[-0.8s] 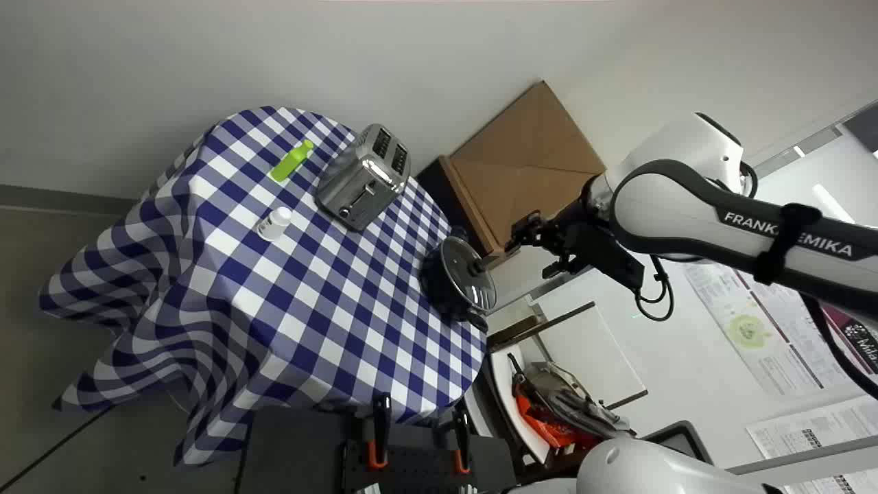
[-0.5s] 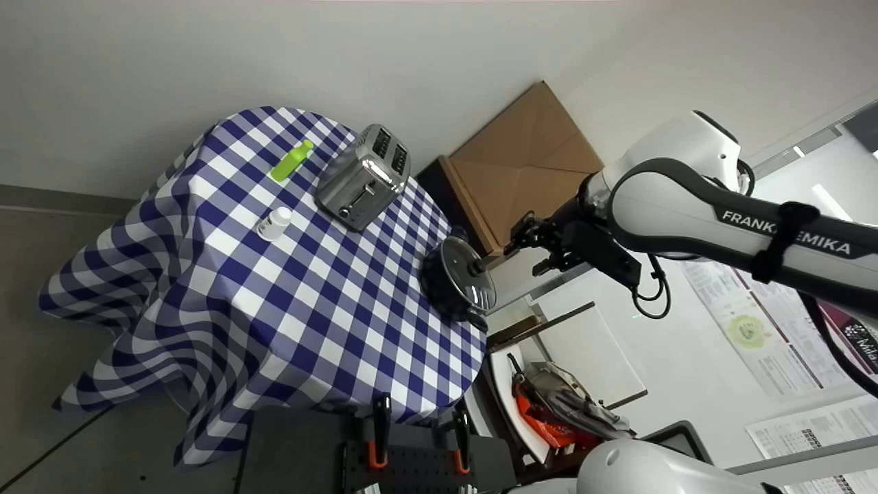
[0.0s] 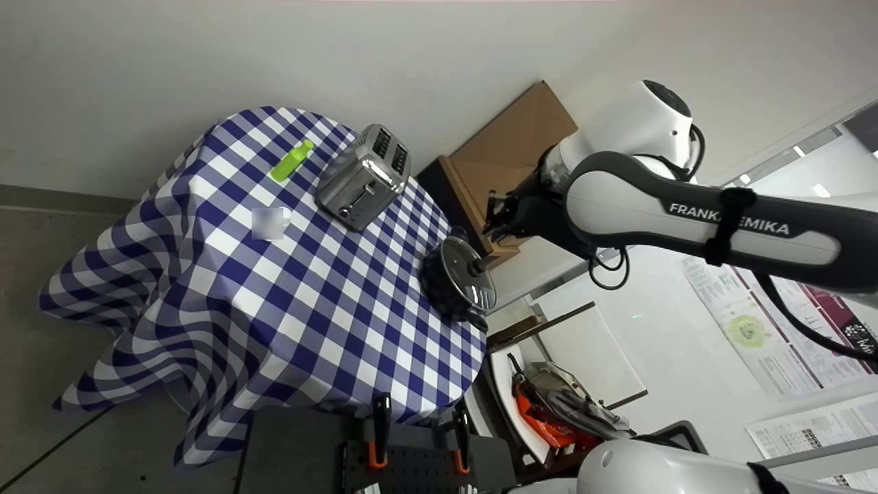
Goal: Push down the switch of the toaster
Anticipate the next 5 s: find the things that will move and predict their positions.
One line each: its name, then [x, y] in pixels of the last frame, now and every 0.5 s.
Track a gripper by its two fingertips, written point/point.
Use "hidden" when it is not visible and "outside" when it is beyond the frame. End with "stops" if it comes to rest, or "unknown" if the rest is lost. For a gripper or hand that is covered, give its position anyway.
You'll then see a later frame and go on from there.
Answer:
black toaster lever: [370, 188] [370, 188] [370, 188] [370, 188] hidden hidden hidden hidden hidden [353, 206] [353, 206]
gripper: [493, 237]/[484, 232] [453, 218]/[453, 218] [414, 207]/[413, 207] [390, 184]/[390, 184] [378, 184]/[377, 183] [364, 193]/[363, 193] [355, 205]/[354, 205] [356, 206]/[356, 206] [372, 231]/[372, 231] [409, 257]/[409, 257] [464, 265]/[464, 265]

